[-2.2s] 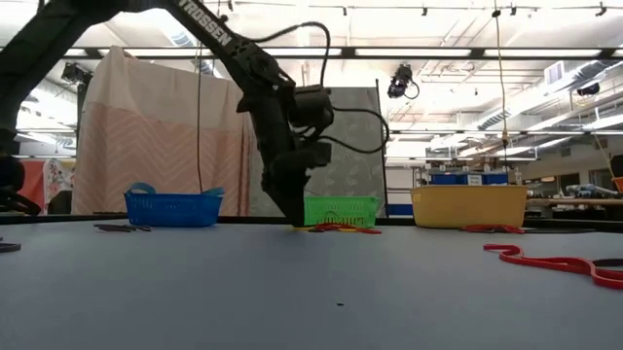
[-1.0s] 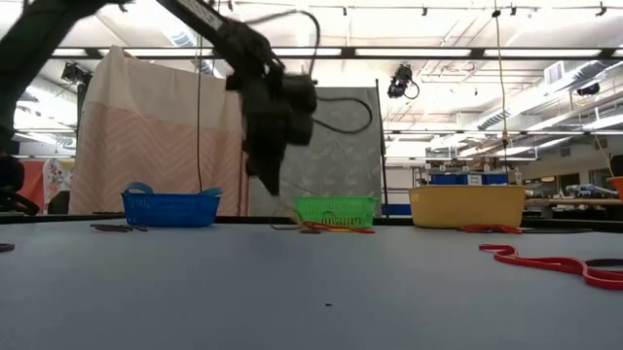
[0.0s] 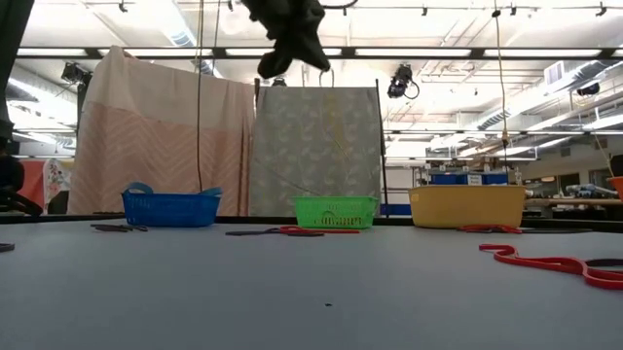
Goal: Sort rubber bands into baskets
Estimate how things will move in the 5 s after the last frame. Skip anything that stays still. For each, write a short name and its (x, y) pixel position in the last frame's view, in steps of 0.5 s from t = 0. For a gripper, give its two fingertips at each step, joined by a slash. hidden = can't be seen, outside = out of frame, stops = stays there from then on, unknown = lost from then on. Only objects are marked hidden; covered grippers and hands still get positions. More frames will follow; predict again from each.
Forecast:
yellow rubber band: (333, 119) (399, 53) hidden hidden hidden hidden hidden hidden hidden hidden hidden
black rubber band: (119, 227) (119, 227) (119, 227) (119, 227) (119, 227) (119, 227) (119, 227) (119, 227) (119, 227) (119, 227) (116, 159)
robot's left gripper: (327, 71)/(327, 71) (404, 23)/(404, 23) outside outside outside outside (500, 81)/(516, 32) (274, 133)/(277, 114) (120, 185)/(128, 186) (109, 219)/(117, 222) (121, 226)/(121, 226)

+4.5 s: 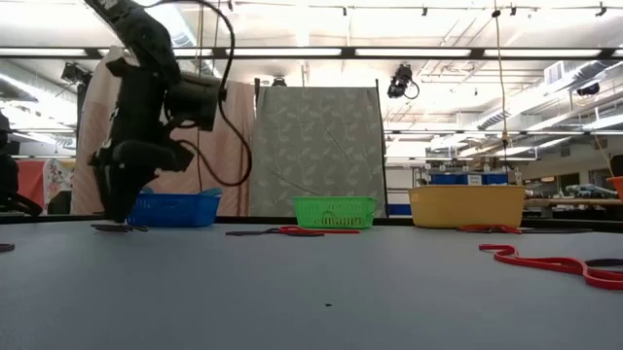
black rubber band: (119, 227) (116, 159) (113, 90) hidden hidden hidden hidden hidden hidden hidden hidden
black rubber band: (7, 247) (7, 247) (7, 247) (7, 247) (7, 247) (7, 247) (7, 247) (7, 247) (7, 247) (51, 170) (95, 93)
robot's left gripper: (109, 219)/(117, 222) (121, 226)/(121, 226) (152, 103)/(152, 103) outside outside outside (28, 194)/outside (4, 230)/outside outside (108, 129)/(108, 128) (118, 66)/(118, 66)

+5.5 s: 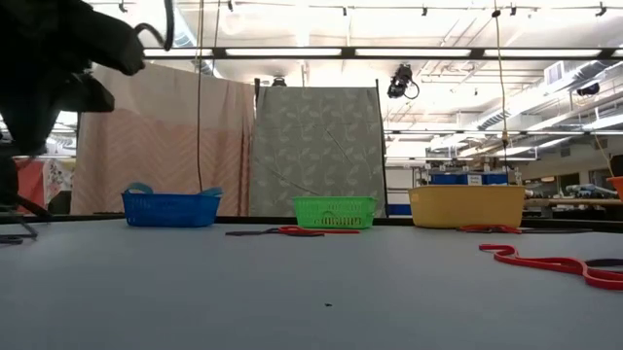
black rubber band: (18, 185) (44, 188) (49, 242) (49, 242) (56, 235) (118, 163) hidden hidden hidden hidden hidden
black rubber band: (17, 231) (21, 229) (29, 237) (29, 237) (36, 237) (49, 238) (55, 239) stops
robot's left gripper: (27, 151)/(27, 150) (80, 160)/(68, 155) (111, 171)/(98, 163) (99, 237)/(83, 237) (96, 250)/(94, 250) (162, 120)/(162, 120) outside outside outside outside (86, 131)/(32, 109)

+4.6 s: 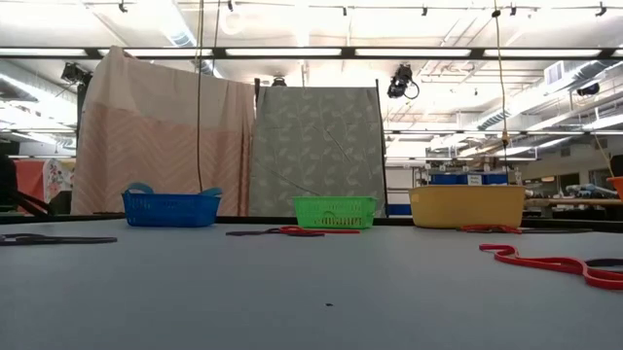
black rubber band: (55, 239) (55, 239) (56, 238) (61, 231) (247, 112) hidden hidden hidden hidden hidden hidden
robot's left gripper: outside (99, 164)/(49, 152) (99, 240)/(65, 249) (120, 226)/(119, 226) (258, 82)/(258, 82) outside outside outside outside outside (265, 62)/(267, 26)

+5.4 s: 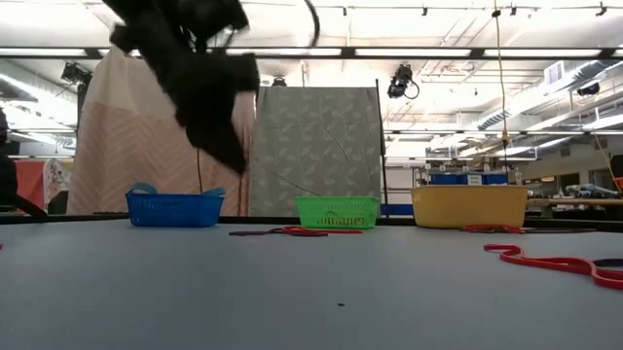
black rubber band: (277, 232) (277, 232) (258, 198) (254, 147) (263, 107) hidden hidden hidden hidden hidden hidden
robot's left gripper: (243, 171)/(245, 162) (249, 234)/(249, 238) (238, 227)/(238, 228) (237, 119)/(237, 119) (236, 60)/(236, 60) (244, 23)/(244, 23) outside outside outside (195, 54)/(196, 19) (288, 134)/(300, 100)
robot's right gripper: outside outside outside outside outside outside outside outside outside outside (482, 115)/(502, 130)

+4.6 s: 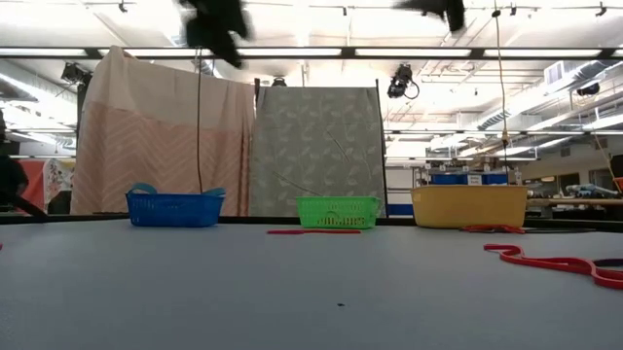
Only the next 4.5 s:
black rubber band: (549, 230) (549, 230) (549, 230) (549, 230) (543, 215) (529, 175) (480, 106) (374, 64) hidden hidden
robot's left gripper: (238, 67)/(244, 40) (292, 132)/(305, 94) (280, 83)/(288, 48) (278, 83)/(287, 49) (284, 67)/(292, 30) outside outside (285, 27)/outside (272, 63)/(269, 22) (272, 68)/(271, 29)
robot's right gripper: outside (500, 137)/(522, 146) (544, 212)/(563, 213) (530, 227)/(543, 225) (549, 241)/(551, 240) (536, 159)/(536, 159) (495, 84)/(495, 85) outside outside outside

